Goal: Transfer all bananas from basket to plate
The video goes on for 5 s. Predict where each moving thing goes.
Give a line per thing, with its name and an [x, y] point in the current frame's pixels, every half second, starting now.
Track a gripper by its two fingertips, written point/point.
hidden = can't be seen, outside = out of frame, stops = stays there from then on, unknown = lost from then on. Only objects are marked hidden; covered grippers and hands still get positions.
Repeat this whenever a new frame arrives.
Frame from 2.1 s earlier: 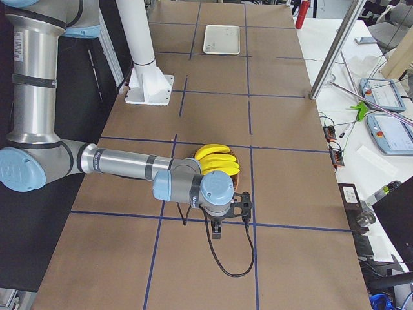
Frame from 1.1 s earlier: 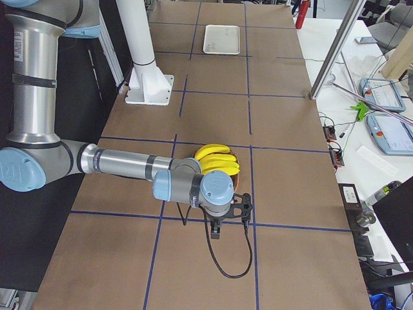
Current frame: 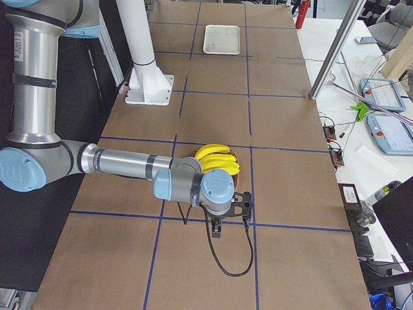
curved yellow banana: [212, 150] [212, 150] [212, 150] [212, 150] [212, 150] [212, 150] [212, 150] [212, 150] [213, 147] [216, 136] [221, 120]
robot's right gripper: [218, 205]/[217, 230] [236, 179]/[240, 201] [235, 135]/[242, 153] [223, 127]/[231, 142] [208, 136]/[217, 149] [201, 141]/[211, 153] [202, 145]/[209, 156] [202, 146]/[209, 156] [203, 147]/[209, 155] [206, 141]/[210, 146] [215, 117]/[217, 123]

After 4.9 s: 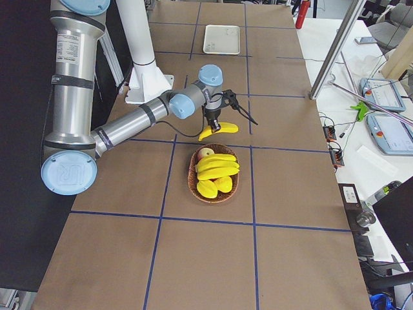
curved yellow banana: [218, 129] [229, 100] [236, 77] [232, 70] [228, 63] [226, 59] [227, 58] [229, 57] [233, 52] [237, 45] [232, 36]
robot's left gripper: outside outside/[245, 3] [247, 24]/[250, 24] [241, 38]/[247, 33] [234, 51]/[239, 45] [230, 60]/[236, 55] [227, 65]/[232, 62] [231, 65]/[233, 64] [238, 62]/[240, 60] [243, 48]/[244, 48] [235, 30]/[236, 31]
robot's right gripper: [210, 127]/[213, 133] [226, 90]/[227, 97] [225, 70]/[224, 77] [219, 60]/[218, 67] [215, 57]/[215, 64] [214, 55]/[214, 62] [214, 55]/[214, 62] [214, 54]/[214, 62] [213, 47]/[213, 65] [217, 52]/[217, 70] [229, 70]/[228, 87]

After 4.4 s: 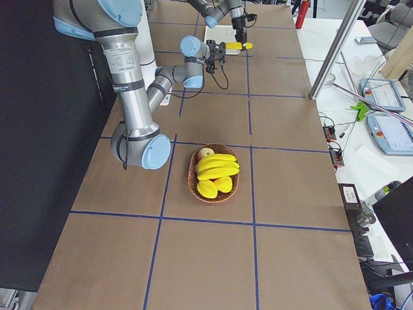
curved yellow banana: [237, 46] [233, 37] [228, 29] [227, 28] [227, 30] stops
robot's left gripper: [243, 52]/[245, 52] [236, 31]/[237, 32] [232, 29]/[232, 31] [231, 29]/[232, 32] [232, 27]/[233, 32] [234, 26]/[234, 30] [236, 27]/[237, 30] stops
robot's right gripper: [216, 50]/[216, 68] [228, 67]/[227, 85] [232, 75]/[230, 92] [233, 77]/[231, 95] [235, 89]/[234, 106] [225, 120]/[227, 137] [211, 141]/[215, 159] [211, 151]/[213, 165] [212, 153]/[215, 163] [211, 157]/[213, 166] [211, 158]/[213, 167]

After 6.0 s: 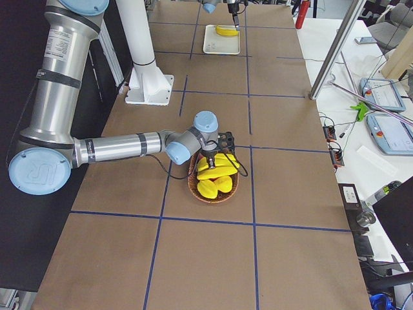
long yellow banana: [219, 165] [219, 164] [219, 163] [221, 159] [226, 143] [233, 123] [244, 96] [239, 80] [229, 69] [223, 62] [223, 61]
robot's left gripper: [237, 28]/[238, 31] [237, 28]/[238, 31] [237, 28]/[238, 31] [237, 28]/[238, 31] [237, 28]/[239, 31] [238, 28]/[239, 31] [243, 35]/[246, 36] [242, 45]/[248, 43] [236, 54]/[242, 50] [228, 59]/[234, 56] [224, 64]/[229, 60]
robot's right gripper: [210, 159]/[212, 167] [210, 160]/[212, 168] [210, 161]/[211, 167] [212, 155]/[213, 161] [215, 143]/[216, 149] [226, 123]/[227, 130] [237, 87]/[237, 93] [226, 66]/[226, 72] [214, 59]/[214, 65] stops

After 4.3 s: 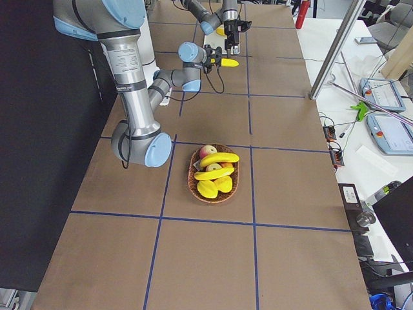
long yellow banana: [223, 62] [223, 61] [223, 61] [229, 54] [235, 47] [240, 40] [233, 33] [226, 28] [225, 36] stops
robot's left gripper: [231, 57]/[237, 54] [225, 61]/[231, 58] [222, 66]/[227, 63] [225, 67]/[227, 65] [234, 62]/[236, 61] [243, 42]/[245, 42] [235, 29]/[235, 31] [228, 31]/[228, 34] [226, 33]/[226, 38] [231, 31]/[231, 35] [237, 29]/[238, 33]
robot's right gripper: [213, 58]/[213, 65] [213, 57]/[213, 64] [213, 56]/[213, 63] [214, 55]/[213, 64] [214, 50]/[213, 67] [222, 57]/[221, 74] [228, 80]/[228, 98] [227, 94]/[228, 111] [227, 97]/[228, 114] [220, 118]/[223, 135] [210, 145]/[212, 163]

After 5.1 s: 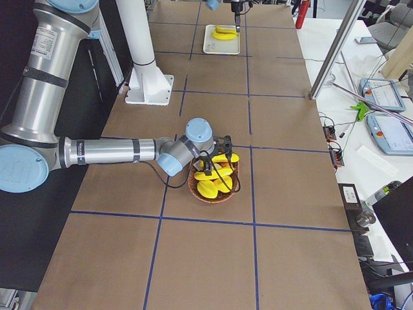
straighter yellow banana: [214, 174] [214, 174] [214, 174] [214, 174] [215, 174] [215, 172] [216, 160] [221, 141] [234, 115] [243, 92] [237, 83]
robot's left gripper: [238, 29]/[238, 33] [238, 29]/[239, 33] [238, 29]/[239, 33] [238, 29]/[239, 33] [238, 29]/[239, 33] [238, 29]/[239, 33] [238, 29]/[239, 33] [238, 29]/[239, 33] [239, 34]/[241, 37] [240, 39]/[243, 39] [235, 51]/[239, 49]
robot's right gripper: [209, 150]/[210, 169] [209, 160]/[209, 179] [208, 163]/[207, 182] [207, 165]/[206, 184] [208, 166]/[207, 182] [209, 169]/[208, 177] [211, 161]/[211, 169] [211, 146]/[211, 154] [233, 114]/[234, 122] [232, 85]/[232, 92] [223, 73]/[223, 79]

